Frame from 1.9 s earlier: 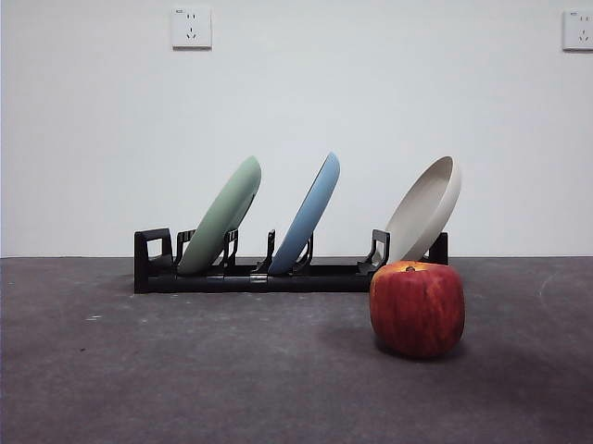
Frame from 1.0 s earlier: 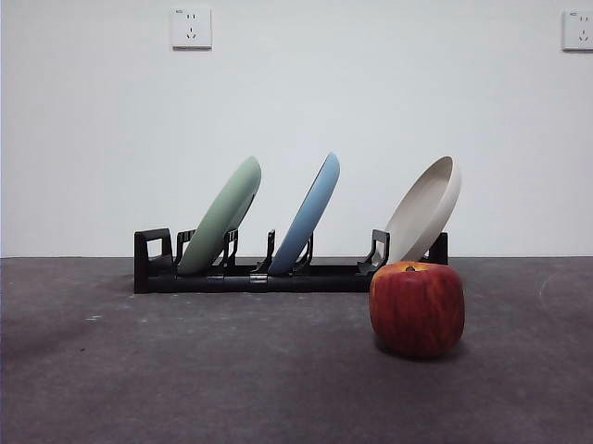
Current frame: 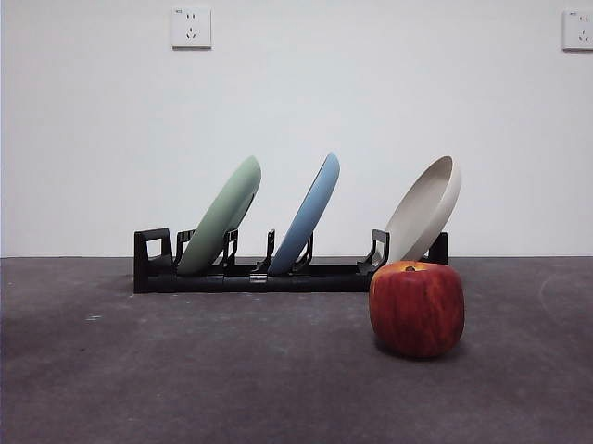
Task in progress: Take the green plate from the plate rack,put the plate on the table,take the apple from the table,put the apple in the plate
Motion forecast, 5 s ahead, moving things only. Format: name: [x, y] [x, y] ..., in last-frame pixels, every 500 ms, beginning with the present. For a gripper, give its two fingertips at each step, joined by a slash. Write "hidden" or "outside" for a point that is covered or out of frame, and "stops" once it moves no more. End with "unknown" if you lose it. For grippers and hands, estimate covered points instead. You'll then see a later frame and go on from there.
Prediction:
green plate: [220, 216] [220, 216] [220, 216] [220, 216] [220, 216] [220, 213] [219, 138] [218, 118] [219, 219] [228, 308] [234, 320]
left gripper: outside [107, 77]/[163, 40] [173, 122]/[227, 104] [210, 174]/[261, 170] [226, 188]/[255, 187] [237, 184]/[250, 186] [237, 98]/[247, 101] [245, 83]/[255, 87] [248, 205]/[258, 215] [249, 311]/[264, 332] [263, 274]/[289, 295]

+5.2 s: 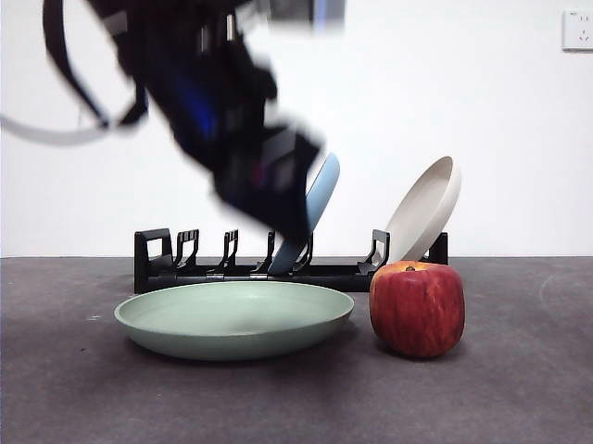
red apple: [417, 309] [417, 309] [418, 309] [419, 309] [360, 217] [284, 256] [268, 289] stops
right gripper: outside [443, 177]/[506, 202] [379, 264]/[453, 271] [383, 312]/[459, 302] [323, 224]/[398, 222] [250, 266]/[320, 259] [238, 284]/[308, 273] [247, 216]/[323, 221] [314, 109]/[391, 142] outside outside

